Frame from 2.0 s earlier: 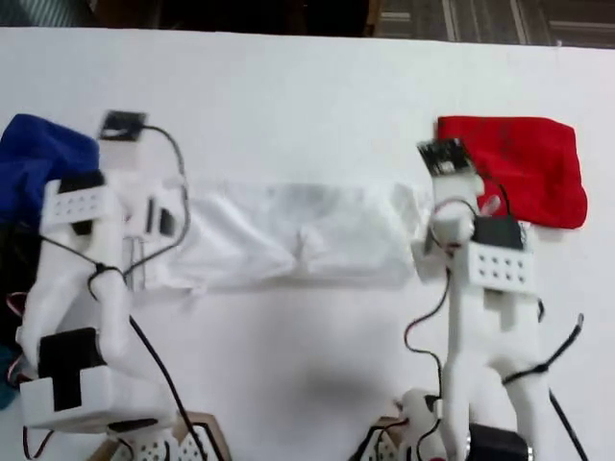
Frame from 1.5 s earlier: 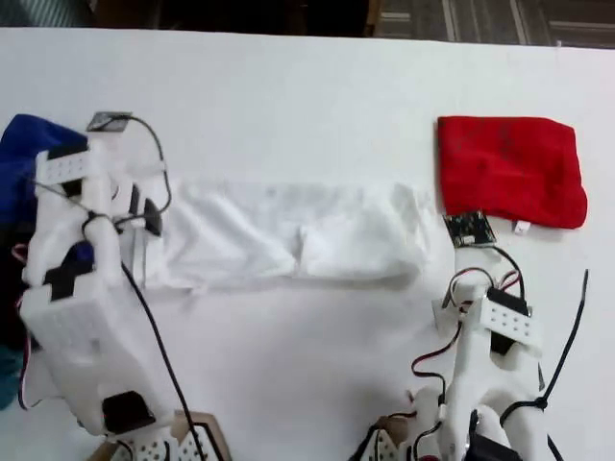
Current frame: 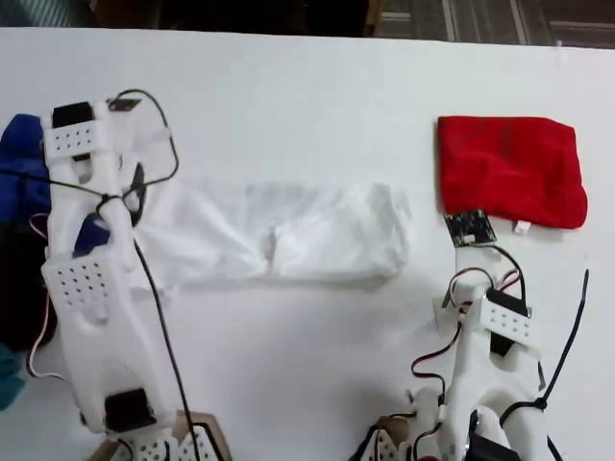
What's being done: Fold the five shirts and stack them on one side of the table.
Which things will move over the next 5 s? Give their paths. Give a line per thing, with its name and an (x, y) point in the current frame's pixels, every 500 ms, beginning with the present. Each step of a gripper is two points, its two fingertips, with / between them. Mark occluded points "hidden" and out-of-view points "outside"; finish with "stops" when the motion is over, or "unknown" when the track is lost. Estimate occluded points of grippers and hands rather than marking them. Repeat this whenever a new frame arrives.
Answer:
white shirt: (259, 233) (289, 232) (319, 230) (342, 229) stops
left gripper: (135, 222)/(127, 224) (223, 224)/(215, 223) (311, 226)/(304, 222) (378, 223)/(371, 216) (362, 200)/(353, 192) (355, 213)/(346, 205) (351, 235)/(342, 228) (348, 241)/(340, 234) (346, 243)/(339, 236) (361, 248)/(354, 241) (333, 230)/(324, 224)
right gripper: (461, 319)/(475, 319) (474, 317)/(487, 318) (486, 315)/(499, 317) (496, 313)/(508, 317) (494, 313)/(507, 317) (498, 314)/(511, 318) (503, 315)/(516, 320) stops

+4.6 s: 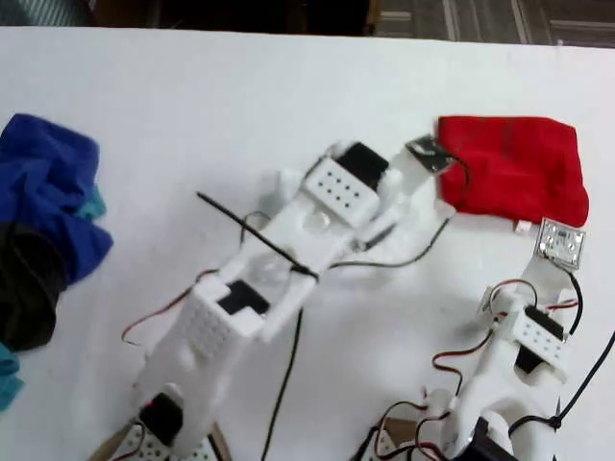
white shirt: (344, 230) (341, 230) (344, 232) (342, 237) (342, 237) (343, 238) (342, 239) (341, 240) (337, 238) (332, 235) (328, 233)
left gripper: (365, 250)/(357, 242) (325, 225)/(315, 219) (370, 259)/(362, 252) (368, 228)/(358, 219) (365, 246)/(356, 237) (382, 267)/(373, 258) (371, 290)/(364, 281) (329, 225)/(319, 217) (288, 201)/(277, 195) (250, 194)/(238, 188) (211, 186)/(198, 182)
right gripper: (506, 314)/(519, 319) (506, 314)/(519, 319) (506, 314)/(519, 319) (506, 314)/(519, 319) (506, 314)/(519, 319) (506, 314)/(519, 319) (506, 314)/(519, 319) (506, 314)/(519, 319) (487, 294)/(499, 298) (462, 270)/(475, 271) (437, 245)/(451, 244)

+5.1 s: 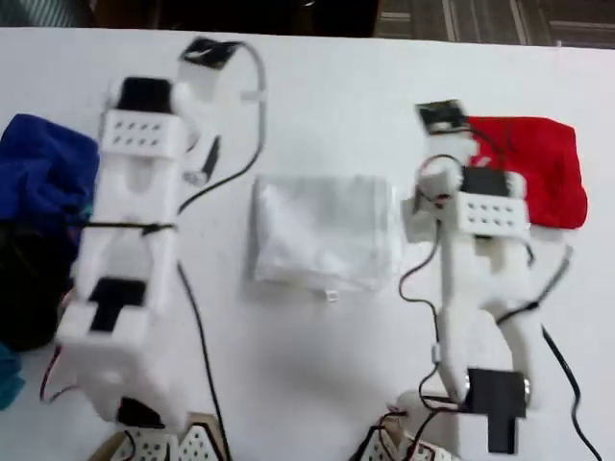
white shirt: (327, 232) (328, 233) (333, 235) (332, 235) (333, 236) (334, 236) (337, 236) (340, 237) (337, 237) stops
left gripper: (204, 184)/(190, 181) (161, 269)/(149, 268) (165, 285)/(153, 283) stops
right gripper: (432, 240)/(446, 239) (370, 262)/(382, 256) (399, 277)/(411, 271) (335, 267)/(347, 260) (291, 276)/(302, 267) (288, 284)/(300, 275) (295, 276)/(306, 267) (300, 277)/(312, 268) (292, 239)/(304, 231) (284, 201)/(297, 194) (347, 186)/(360, 182)

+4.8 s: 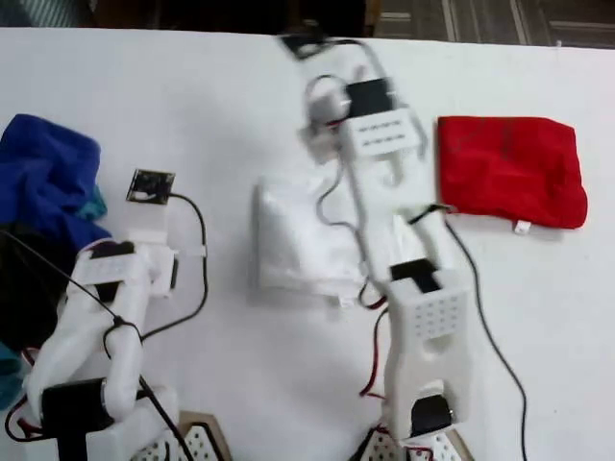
white shirt: (334, 236) (333, 236) (333, 236) (333, 236) (333, 236) (333, 236) (333, 236) (333, 236) (333, 236) (339, 229) (416, 171)
right gripper: (332, 175)/(346, 171) (368, 204)/(381, 200) (387, 192)/(401, 189) (395, 201)/(423, 197) (398, 222)/(442, 216) (381, 233)/(434, 224) (371, 235)/(423, 224) (373, 238)/(422, 227) (374, 240)/(401, 234) (379, 225)/(393, 222) (444, 182)/(457, 182)

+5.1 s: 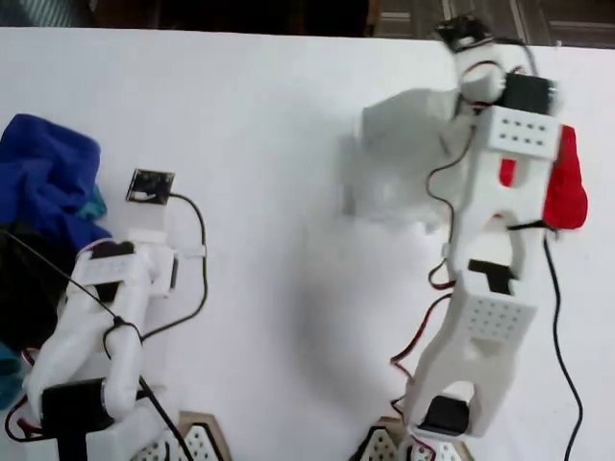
white shirt: (434, 158) (498, 155) (515, 162) stops
right gripper: (460, 172)/(473, 173) (526, 172)/(538, 174) (544, 179)/(555, 182) (563, 168)/(581, 176) (548, 178)/(567, 186) (553, 184)/(569, 191) (518, 174)/(532, 179) (505, 185)/(519, 188) (493, 193)/(506, 195) (487, 193)/(500, 195) (480, 192)/(494, 194)

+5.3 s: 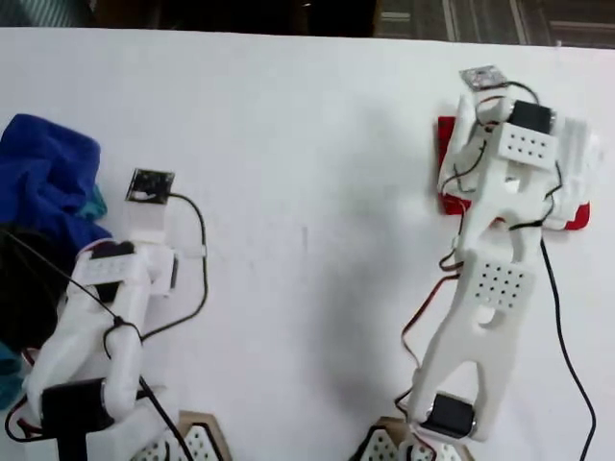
white shirt: (519, 164) (519, 164) (519, 164) (519, 165) (519, 165) (520, 166) (521, 169) (521, 172) (512, 176) stops
right gripper: (477, 192)/(490, 194) (472, 184)/(486, 186) (436, 186)/(449, 186) (430, 192)/(444, 191) (446, 195)/(459, 196) (462, 199)/(475, 201) (470, 205)/(484, 206) (473, 211)/(487, 209) (478, 211)/(491, 209) (545, 213)/(558, 214) (586, 213)/(599, 217)

